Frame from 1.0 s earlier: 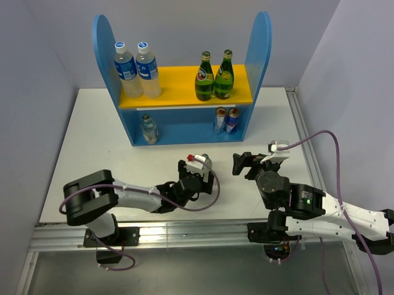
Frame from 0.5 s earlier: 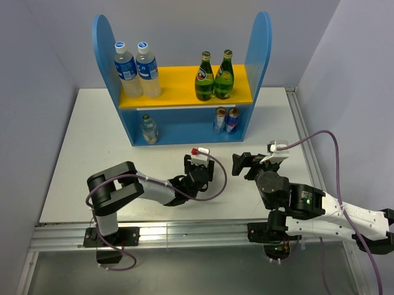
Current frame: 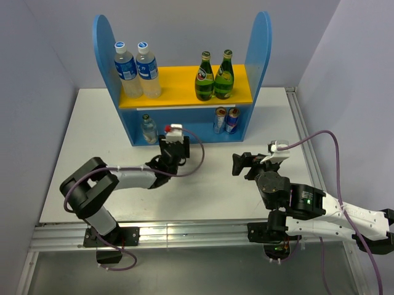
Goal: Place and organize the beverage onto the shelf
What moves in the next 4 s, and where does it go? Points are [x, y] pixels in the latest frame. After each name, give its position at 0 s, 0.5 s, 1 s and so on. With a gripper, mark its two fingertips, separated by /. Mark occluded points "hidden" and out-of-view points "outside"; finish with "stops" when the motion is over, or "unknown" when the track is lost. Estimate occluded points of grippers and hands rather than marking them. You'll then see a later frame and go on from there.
small clear glass bottle with green cap: [149, 129] [146, 128] [139, 125] stops
robot's left gripper: [171, 141]/[185, 142] [157, 131]/[171, 131] [151, 127]/[170, 125] [152, 128]/[172, 126] [148, 135]/[168, 131] [131, 144]/[154, 139] [92, 146]/[115, 140] [91, 148]/[114, 142] [90, 148]/[113, 142]
robot's right gripper: [234, 154]/[258, 154] [234, 154]/[258, 154] [233, 155]/[256, 154] [233, 154]/[257, 154] [234, 156]/[258, 156] [246, 144]/[267, 142] [251, 140]/[273, 137] [252, 139]/[274, 135] [252, 138]/[275, 134]

